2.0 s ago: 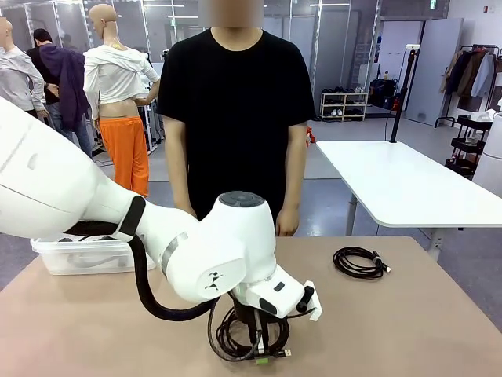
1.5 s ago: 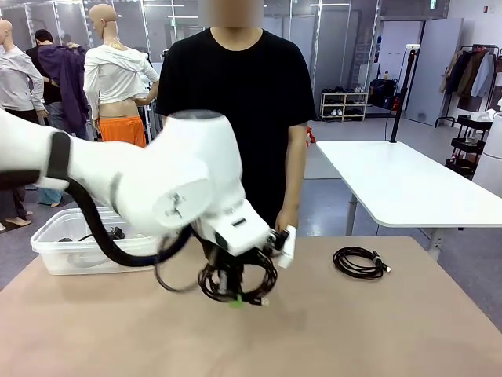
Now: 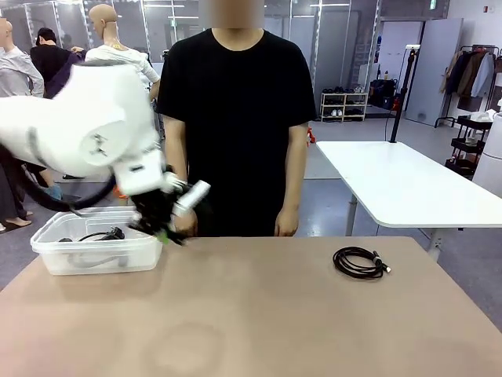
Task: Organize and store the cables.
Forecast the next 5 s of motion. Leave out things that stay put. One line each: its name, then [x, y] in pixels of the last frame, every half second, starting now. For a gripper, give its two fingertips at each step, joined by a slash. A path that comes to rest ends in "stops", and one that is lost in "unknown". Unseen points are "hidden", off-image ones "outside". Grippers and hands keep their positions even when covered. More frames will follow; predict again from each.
coiled black cable: [171, 217] [102, 199] [98, 212] [96, 226] [97, 234] stops
robot's left gripper: [161, 238]/[165, 233] [89, 220]/[92, 216] [89, 230]/[91, 226] [85, 239]/[94, 221] [83, 236]/[92, 219] [79, 235]/[89, 216] [81, 235]/[91, 216] [81, 235]/[90, 215] [80, 233]/[90, 214] [46, 241]/[64, 222] [30, 261]/[51, 237]
robot's right gripper: outside outside outside outside outside outside outside outside outside outside [481, 223]/[464, 233]

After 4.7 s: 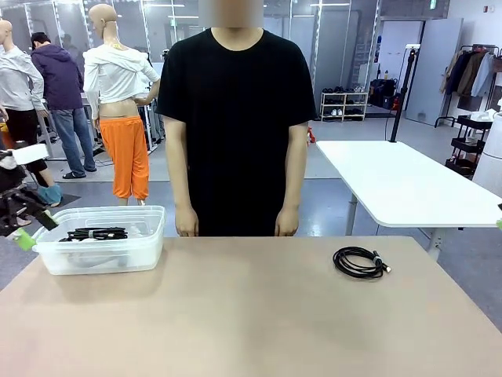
coiled black cable: [360, 262] [360, 262] [360, 262] [360, 262] [360, 262] [360, 262] [360, 262] [360, 262] [360, 260] [359, 254] [358, 249]
robot's left gripper: [30, 249]/[53, 229] [34, 271]/[51, 245] [38, 283]/[54, 255] stops
robot's right gripper: [498, 211]/[495, 226] [470, 236]/[447, 243] [465, 246]/[438, 252] [463, 247]/[437, 253] [404, 245]/[379, 245] [397, 253]/[372, 252] [396, 264]/[371, 263] [384, 262]/[376, 262] [382, 259]/[376, 258] [380, 250]/[375, 250] [381, 246]/[375, 245]

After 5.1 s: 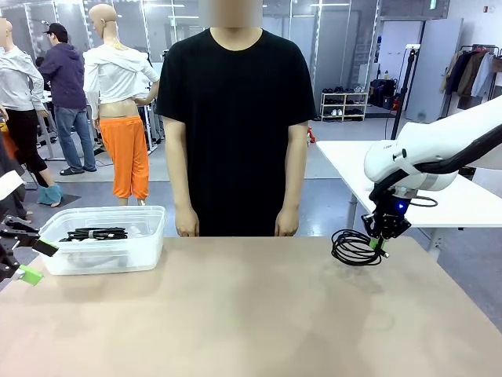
coiled black cable: [358, 247] [325, 242] [280, 249] [242, 270] [232, 282] stops
robot's left gripper: [37, 281]/[53, 253] [37, 281]/[53, 253] [37, 281]/[53, 253] [37, 281]/[53, 253] [37, 281]/[53, 253] [37, 281]/[53, 253] [37, 281]/[53, 253] [38, 281]/[54, 254] [102, 264]/[110, 246] [192, 269]/[182, 259] [238, 256]/[217, 252]
robot's right gripper: [380, 247]/[375, 246] [364, 246]/[359, 245] [294, 245]/[288, 245] [264, 266]/[258, 266] [260, 275]/[248, 276] [262, 266]/[241, 268] [282, 237]/[253, 243] [315, 222]/[296, 226] [381, 249]/[373, 256] [437, 270]/[430, 281] [462, 240]/[449, 253]

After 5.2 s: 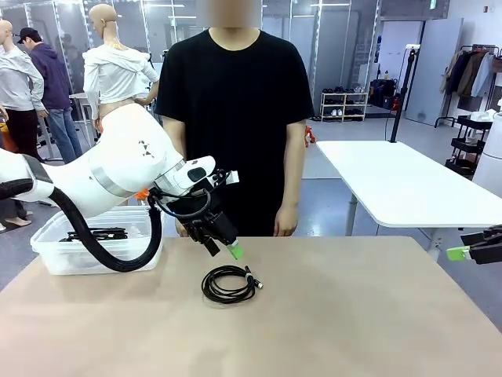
coiled black cable: [230, 284] [230, 284] [230, 284] [230, 284] [230, 284] [230, 284] [230, 284] [230, 284] [230, 284] [223, 260] [213, 230]
robot's left gripper: [239, 255]/[218, 252] [239, 256]/[218, 252] [247, 254]/[223, 249] [265, 254]/[235, 246] [270, 251]/[239, 243] [266, 267]/[233, 266] [267, 275]/[234, 277] [265, 273]/[234, 275] [250, 278]/[250, 278] [250, 278]/[247, 278] [251, 242]/[245, 242]

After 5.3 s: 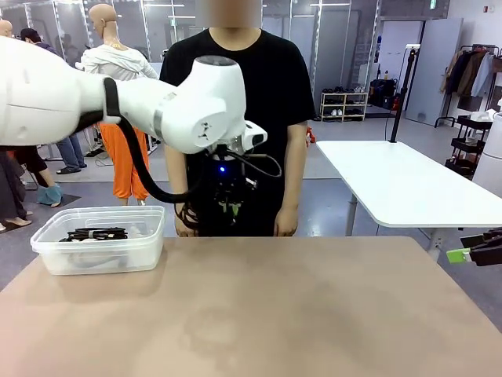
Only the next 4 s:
coiled black cable: [208, 212] [188, 206] [167, 199] [128, 203] [75, 215] [77, 228] stops
robot's left gripper: [235, 212]/[229, 211] [226, 210]/[220, 209] [219, 205]/[213, 204] [124, 196]/[119, 194] [102, 215]/[97, 215] [110, 225]/[90, 224] [113, 220]/[86, 219] [114, 216]/[82, 216] [114, 217]/[82, 217]

